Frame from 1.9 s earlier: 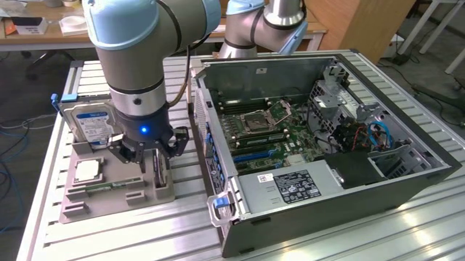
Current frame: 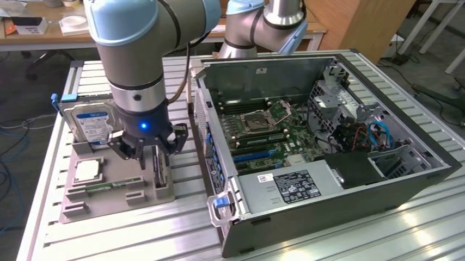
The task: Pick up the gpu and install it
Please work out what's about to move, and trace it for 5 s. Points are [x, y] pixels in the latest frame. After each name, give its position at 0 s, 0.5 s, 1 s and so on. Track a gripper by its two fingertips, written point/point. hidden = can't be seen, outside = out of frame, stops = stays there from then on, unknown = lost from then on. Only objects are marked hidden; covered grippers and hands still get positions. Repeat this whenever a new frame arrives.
gripper: [167, 164]/[145, 167] [166, 161]/[145, 164] [166, 159]/[145, 161] [166, 156]/[145, 158] stops

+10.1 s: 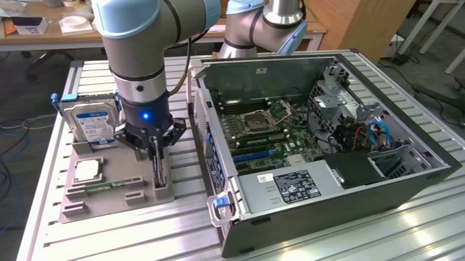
graphics card: [158, 160] [157, 157] [157, 154] [156, 150] [155, 146] [153, 141] [153, 137] [152, 134] [152, 131] [151, 128] [151, 126]
gripper: [161, 157]/[153, 158] [160, 155]/[152, 156] [160, 152]/[152, 153] [159, 148]/[151, 149] [159, 144]/[150, 145] [158, 140]/[149, 141] [157, 136]/[148, 137] [157, 133]/[148, 134] [156, 129]/[147, 130] [155, 127]/[146, 128] [155, 125]/[146, 126]

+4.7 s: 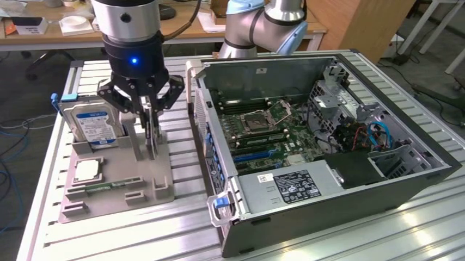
graphics card: [151, 127] [151, 125] [150, 123] [150, 120] [150, 119] [150, 118] [150, 118] [150, 115] [149, 110] [148, 105] [147, 101]
gripper: [155, 126]/[146, 127] [155, 125]/[146, 126] [155, 123]/[145, 124] [154, 120]/[145, 121] [154, 119]/[145, 120] [155, 118]/[145, 119] [155, 118]/[145, 119] [155, 116]/[145, 117] [154, 111]/[144, 112] [153, 106]/[143, 107] [152, 102]/[142, 103]

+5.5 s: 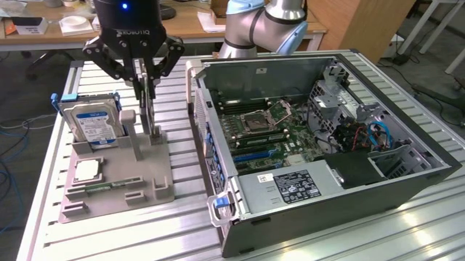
graphics card: [146, 96] [145, 92] [145, 89] [144, 87] [144, 85] [144, 82] [144, 80] [148, 80] [153, 79] [158, 79] [162, 78]
gripper: [152, 98]/[141, 99] [151, 95]/[140, 95] [150, 91]/[140, 92] [150, 88]/[139, 88] [149, 85]/[138, 85] [149, 83]/[138, 84] [151, 83]/[140, 84] [154, 83]/[144, 84] [159, 82]/[148, 83] [163, 82]/[152, 83] [167, 82]/[157, 82]

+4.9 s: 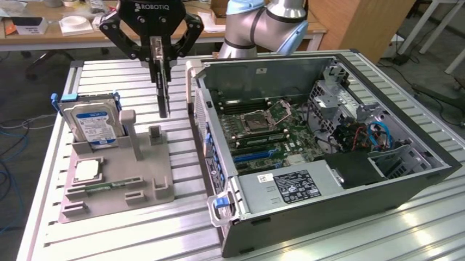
graphics card: [161, 78] [165, 78] [170, 78] [174, 78] [178, 77] [181, 77] [184, 76] [186, 76] [189, 76] [192, 75] [194, 75]
gripper: [166, 82]/[156, 83] [171, 81]/[160, 82] [175, 81]/[164, 82] [179, 81]/[168, 81] [182, 81]/[171, 81] [184, 80]/[174, 81] [186, 80]/[176, 81] [190, 80]/[180, 80] [192, 80]/[181, 80] [194, 80]/[184, 80] [196, 79]/[186, 80]

